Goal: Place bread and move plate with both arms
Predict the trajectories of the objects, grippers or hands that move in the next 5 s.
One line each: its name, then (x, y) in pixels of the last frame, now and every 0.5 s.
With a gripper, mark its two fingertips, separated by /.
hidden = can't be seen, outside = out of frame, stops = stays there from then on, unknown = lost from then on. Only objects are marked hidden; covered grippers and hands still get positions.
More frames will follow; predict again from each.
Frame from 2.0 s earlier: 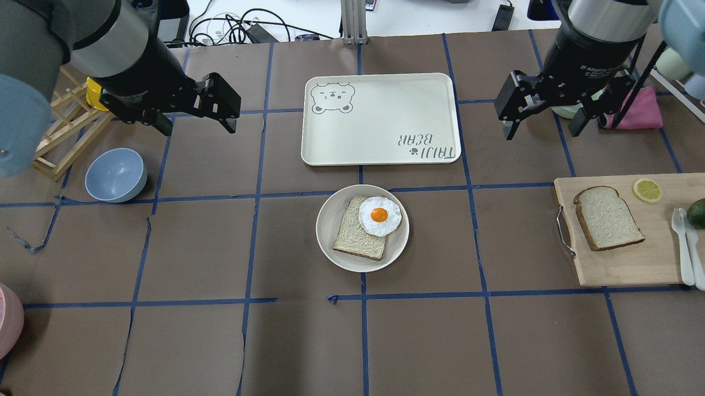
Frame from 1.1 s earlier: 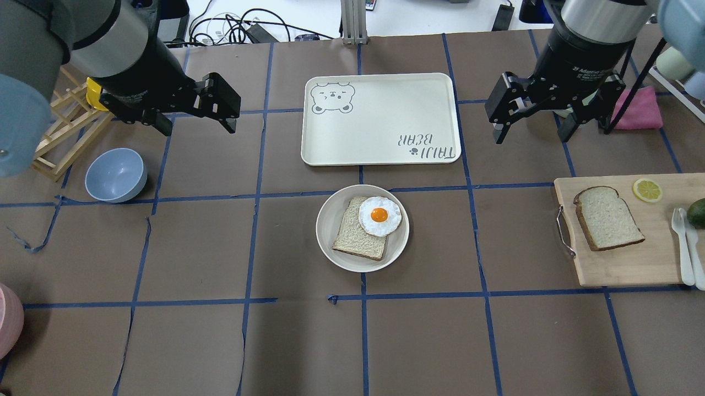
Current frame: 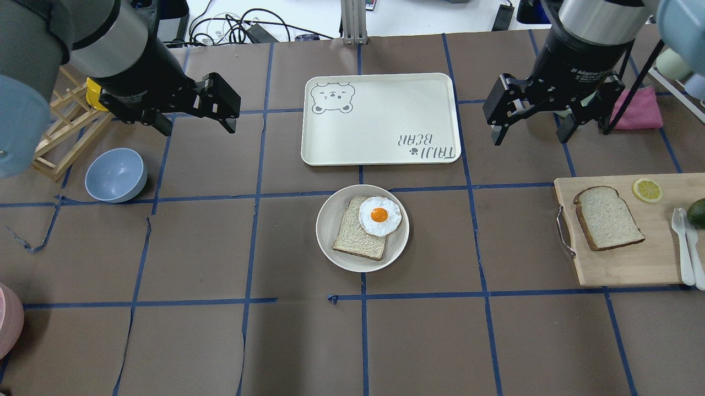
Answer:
robot's left gripper: (173, 131)/(231, 127) (173, 132)/(231, 128) (173, 135)/(231, 131) (173, 135)/(231, 131) (173, 135)/(231, 131) (173, 135)/(231, 131) (173, 135)/(231, 131) (172, 138)/(231, 134) (170, 148)/(229, 143) stops
robot's right gripper: (497, 141)/(557, 139) (486, 147)/(548, 143) (489, 143)/(551, 139) (490, 141)/(552, 137) (516, 134)/(577, 136) (551, 136)/(600, 141) (568, 164)/(608, 165) (567, 182)/(604, 184) (568, 189)/(599, 192) (570, 195)/(597, 197) (571, 198)/(594, 200)

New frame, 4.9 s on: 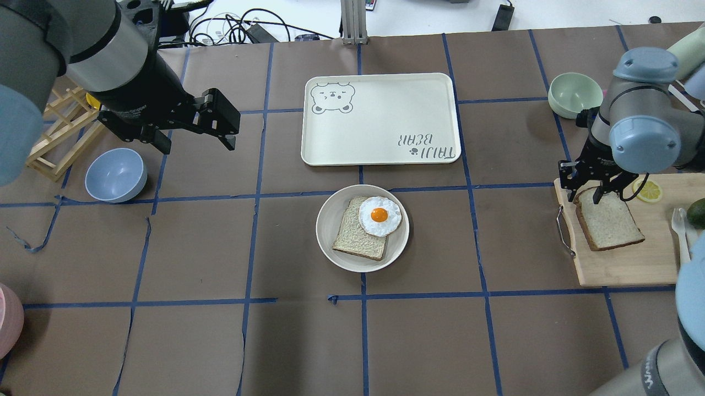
brown-crusted bread slice: (608, 219) (608, 219) (611, 220) (618, 222) (619, 219) (607, 202) (532, 195) (444, 193) (387, 206) (370, 218) (370, 223)
robot's right gripper: (571, 198)/(595, 200) (570, 199)/(593, 201) (577, 201)/(586, 201) (590, 201)/(592, 201) (595, 198)/(597, 198) (598, 176)/(599, 176) (552, 152)/(554, 152) (440, 159)/(442, 160) (379, 173)/(380, 174) (369, 186)/(370, 187) (369, 194)/(370, 195)

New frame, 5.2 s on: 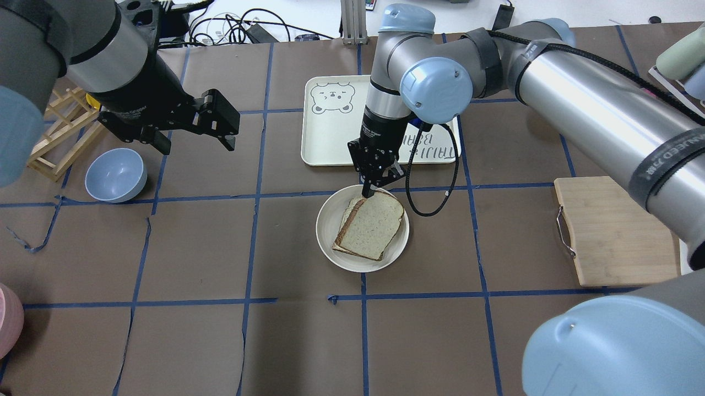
brown-crusted bread slice: (370, 224) (365, 219) (364, 218) (363, 218) (363, 218) (363, 218) (363, 218) (363, 218) (363, 218) (363, 218) (353, 218)
robot's left gripper: (172, 150)/(230, 145) (172, 150)/(230, 145) (172, 150)/(230, 145) (171, 150)/(230, 145) (174, 151)/(232, 145) (191, 172)/(245, 164) (242, 203)/(288, 188) (285, 237)/(324, 220) (294, 259)/(331, 242) (302, 259)/(328, 247) (315, 251)/(321, 248)
robot's right gripper: (368, 194)/(369, 194) (363, 183)/(364, 184) (357, 175)/(376, 190) (386, 139)/(425, 159) (429, 137)/(482, 141) (467, 136)/(523, 126) (494, 125)/(552, 118) (497, 123)/(556, 116) stops

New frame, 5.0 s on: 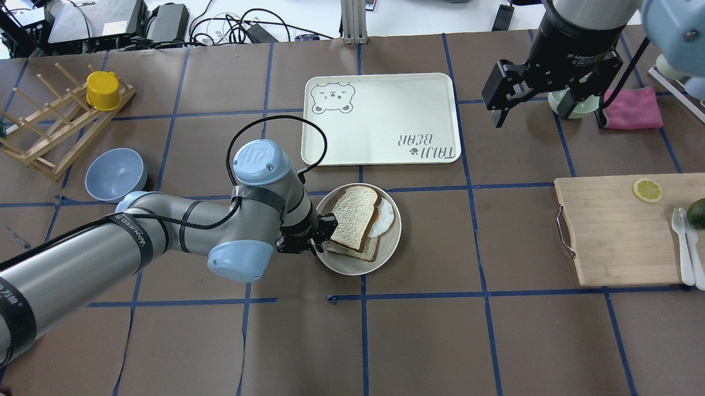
brown-crusted bread slice: (352, 218) (354, 214) (359, 208) (365, 192) (378, 165) (387, 131) (383, 102) (382, 105) (381, 108) stops
round cream plate: (356, 229) (359, 224) (362, 219) (366, 202) (379, 176) (391, 142) (388, 112) (387, 114) (386, 116) stops
pale bread slice: (355, 231) (357, 226) (360, 221) (364, 206) (376, 179) (387, 146) (385, 118) (383, 118) (382, 120) stops
fried egg: (374, 217) (377, 213) (381, 210) (385, 196) (398, 168) (411, 134) (408, 105) (405, 108) stops
robot's left gripper: (315, 251)/(321, 248) (317, 245)/(321, 243) (320, 233)/(322, 232) (324, 214)/(326, 214) (336, 188)/(337, 187) (348, 155)/(350, 154) (347, 126)/(348, 125) (347, 128)/(348, 127) (347, 129)/(348, 128) (345, 131)/(347, 130) (329, 133)/(355, 117)

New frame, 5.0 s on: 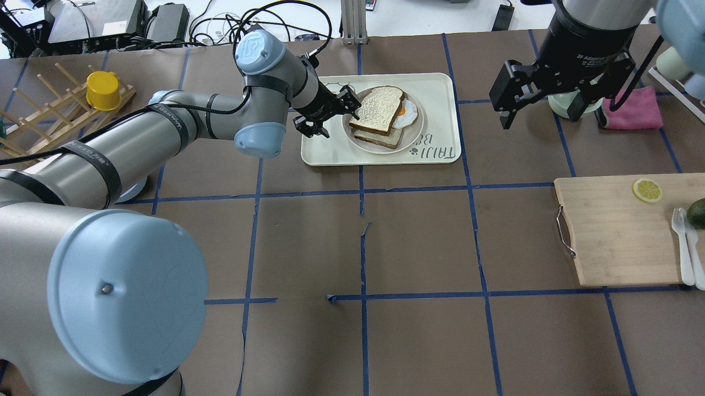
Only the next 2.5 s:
robot's left gripper: (328, 133)/(355, 116) (314, 135)/(349, 115) (277, 147)/(322, 133) (242, 125)/(297, 113) (221, 111)/(278, 105) (189, 106)/(248, 103)

